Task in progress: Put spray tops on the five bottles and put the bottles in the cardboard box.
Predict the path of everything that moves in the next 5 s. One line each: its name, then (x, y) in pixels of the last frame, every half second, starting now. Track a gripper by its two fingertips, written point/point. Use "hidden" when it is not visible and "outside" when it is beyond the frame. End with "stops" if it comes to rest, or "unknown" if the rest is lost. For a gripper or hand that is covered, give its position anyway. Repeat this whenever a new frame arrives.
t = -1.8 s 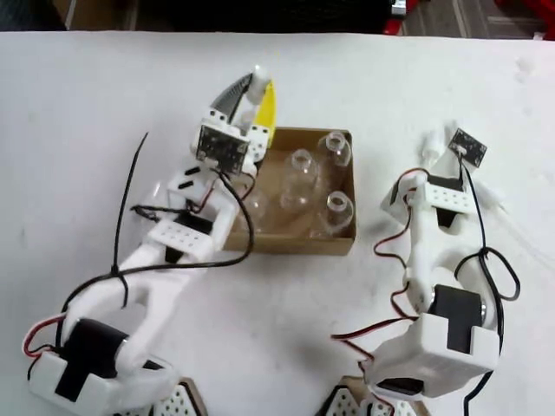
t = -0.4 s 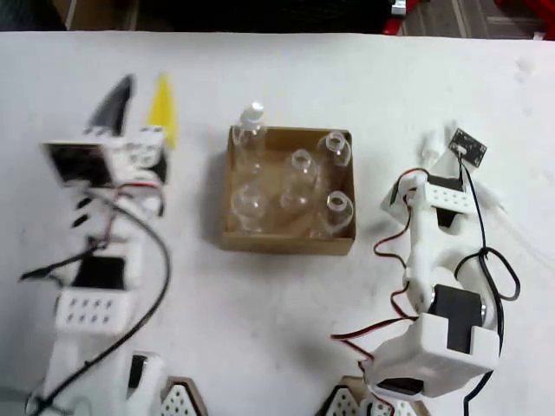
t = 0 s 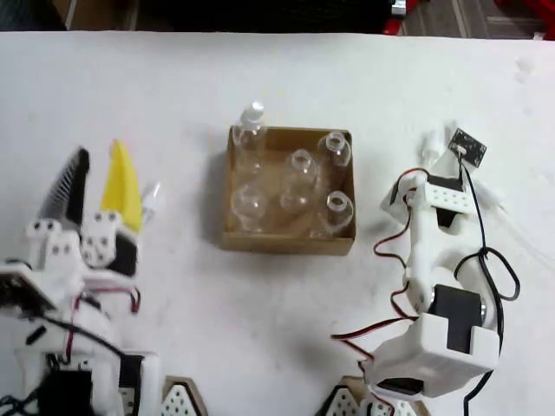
left gripper: (84, 147)/(116, 139) (148, 193)/(174, 192) (153, 190)/(179, 190) (153, 190)/(179, 189) (153, 190)/(179, 189) (153, 190)/(179, 189) (153, 190)/(180, 189) (153, 189)/(180, 189) (112, 183)/(141, 181) (92, 173)/(126, 169) (101, 171)/(136, 170)

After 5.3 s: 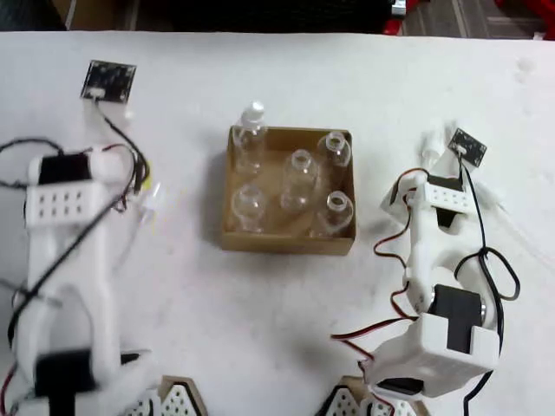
white spray top: (149, 205) (148, 206) (147, 206) (147, 209) hidden hidden hidden hidden hidden (169, 159) (199, 148)
left gripper: (111, 177)/(146, 182) (121, 184)/(154, 192) (127, 186)/(160, 197) (134, 194)/(173, 206) (137, 189)/(161, 199) (140, 178)/(156, 185) (143, 168)/(161, 175) (140, 169)/(160, 176) (143, 155)/(165, 161) (166, 135)/(191, 140) (195, 125)/(219, 131)

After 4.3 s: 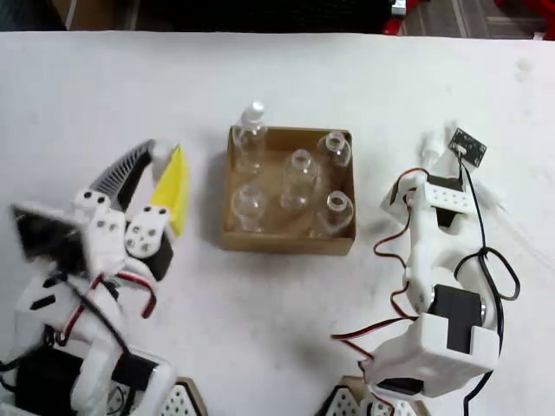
white spray top: (158, 163) (187, 152) (216, 142) (238, 134) (233, 135) (228, 136) (224, 145) (230, 158) (240, 172) (250, 186) (252, 189)
left gripper: (154, 140)/(179, 144) (183, 129)/(208, 135) (212, 119)/(236, 126) (234, 111)/(257, 119) (229, 112)/(252, 120) (224, 113)/(247, 121) (221, 123)/(244, 131) (223, 136)/(253, 146) (229, 148)/(267, 162) (234, 160)/(282, 178) (195, 168)/(243, 174)

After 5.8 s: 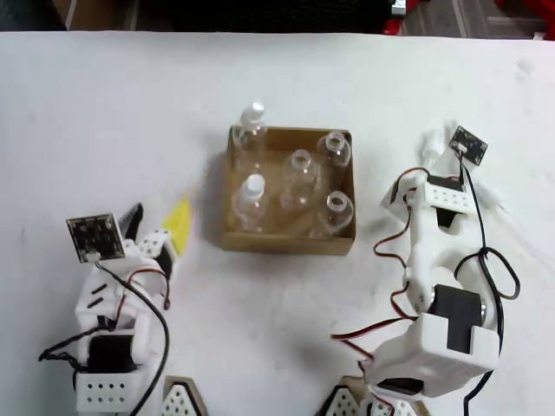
left gripper: (140, 203)/(186, 194) (142, 213)/(186, 207) (139, 205)/(155, 203) (148, 203)/(153, 204) (164, 205)/(169, 208) (176, 208)/(182, 212) (185, 210)/(190, 214) stops
right gripper: (421, 217)/(429, 220) (421, 217)/(429, 220) (421, 217)/(429, 220) (424, 216)/(431, 219) (427, 214)/(435, 217) (438, 193)/(446, 195) (454, 163)/(463, 164) (456, 159)/(478, 163) (453, 159)/(477, 164) (444, 154)/(469, 158) (443, 156)/(468, 160)

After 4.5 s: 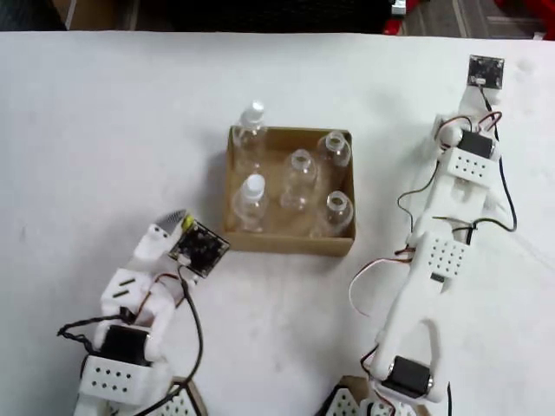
right gripper: (444, 154)/(469, 158) (443, 156)/(468, 160) (441, 167)/(464, 169) (449, 175)/(469, 176) (455, 171)/(472, 172) (453, 168)/(471, 169) (451, 166)/(469, 166) (449, 163)/(467, 164) (467, 145)/(486, 146) (475, 124)/(497, 125) (465, 95)/(489, 94)

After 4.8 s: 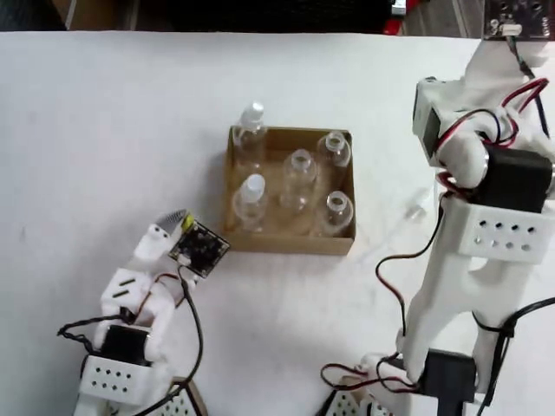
white spray top: hidden hidden hidden (423, 42) (387, 14) (367, 31) (369, 32) (362, 48) (353, 69) (347, 86) (341, 100)
right gripper: (473, 108)/(496, 107) (454, 75)/(479, 74) (435, 42)/(461, 41) (410, 16)/(436, 16) (375, 3)/(397, 3) (356, 8)/(378, 11) (358, 8)/(381, 11) (352, 24)/(372, 26) (343, 47)/(362, 49) (337, 67)/(355, 67) (330, 81)/(349, 81)

